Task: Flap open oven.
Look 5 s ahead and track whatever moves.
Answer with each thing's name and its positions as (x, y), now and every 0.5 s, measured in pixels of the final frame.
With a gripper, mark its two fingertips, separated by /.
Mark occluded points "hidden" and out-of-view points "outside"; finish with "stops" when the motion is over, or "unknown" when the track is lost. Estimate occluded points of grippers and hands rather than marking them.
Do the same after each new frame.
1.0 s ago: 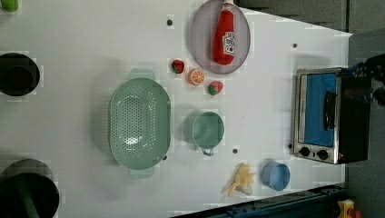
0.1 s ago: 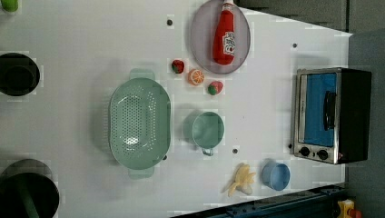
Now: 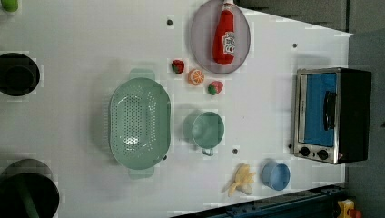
blue toaster oven door with black handle: (318, 110) (318, 110) (318, 110) (318, 110) (318, 110) (318, 110) (318, 110) (318, 110) (310, 109) (300, 109) (290, 108)
black robot gripper: outside (353, 141)/(352, 136) (348, 130)/(346, 125) (349, 114)/(349, 111) (339, 114)/(339, 111) (334, 114)/(334, 111) (331, 113)/(331, 109) (329, 112)/(329, 109) (314, 112)/(314, 108) (295, 111)/(295, 108) (276, 111)/(276, 107)

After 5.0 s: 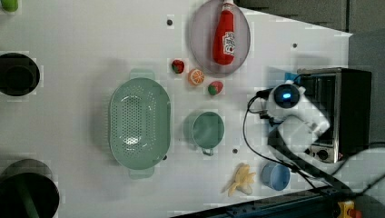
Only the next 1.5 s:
black robot gripper: (275, 111)/(275, 107) (271, 109)/(271, 106) (262, 102)/(261, 99) (293, 82)/(291, 77)

